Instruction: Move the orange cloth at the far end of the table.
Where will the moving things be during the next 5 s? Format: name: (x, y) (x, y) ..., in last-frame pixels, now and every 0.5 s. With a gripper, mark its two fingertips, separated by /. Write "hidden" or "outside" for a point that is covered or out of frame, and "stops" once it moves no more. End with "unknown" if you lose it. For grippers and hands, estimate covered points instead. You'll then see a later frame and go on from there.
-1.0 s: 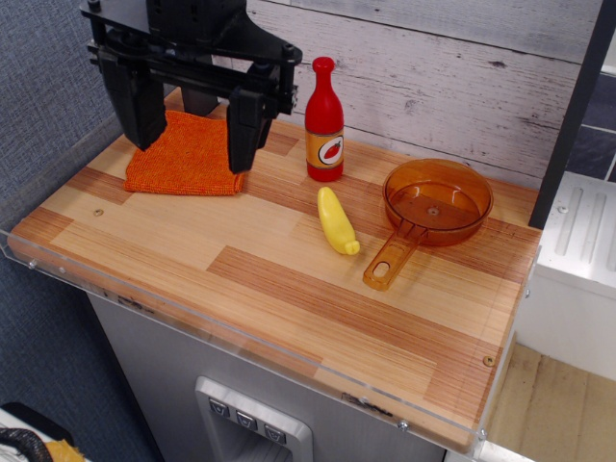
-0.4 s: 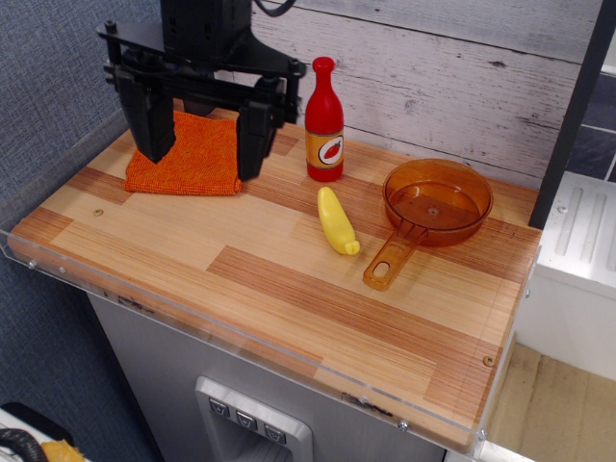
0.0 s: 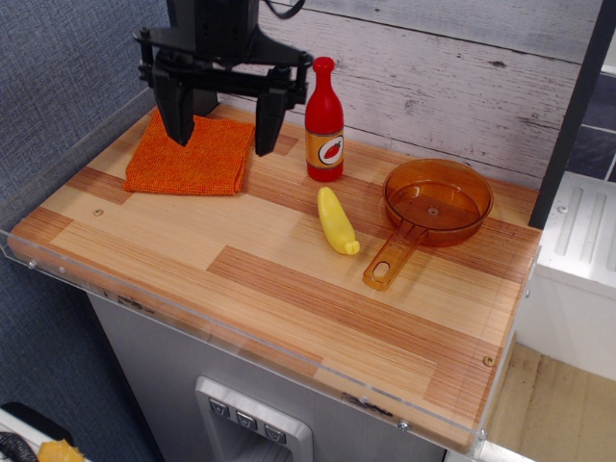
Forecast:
orange cloth: (191, 154) (191, 154) (191, 154) (191, 154) (191, 156) (177, 191) (170, 223) (186, 240) (192, 249) stops
black robot gripper: (182, 144)/(263, 155) (163, 141)/(232, 145) (161, 140)/(213, 141) (181, 150)/(197, 150) (185, 170)/(193, 170) (169, 204)/(178, 205) (160, 234)/(168, 236) (176, 249)/(184, 251) (179, 257)/(187, 259) (165, 246)/(178, 250) (141, 222)/(180, 237)

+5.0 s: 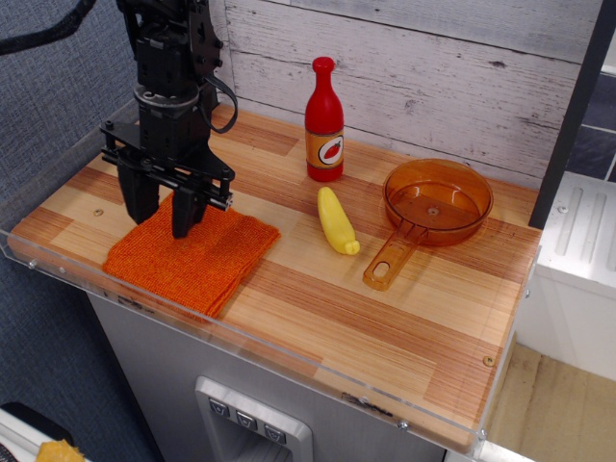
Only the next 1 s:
black robot gripper: (141, 222)/(180, 237) (169, 176)/(218, 198) (196, 130)/(257, 159)

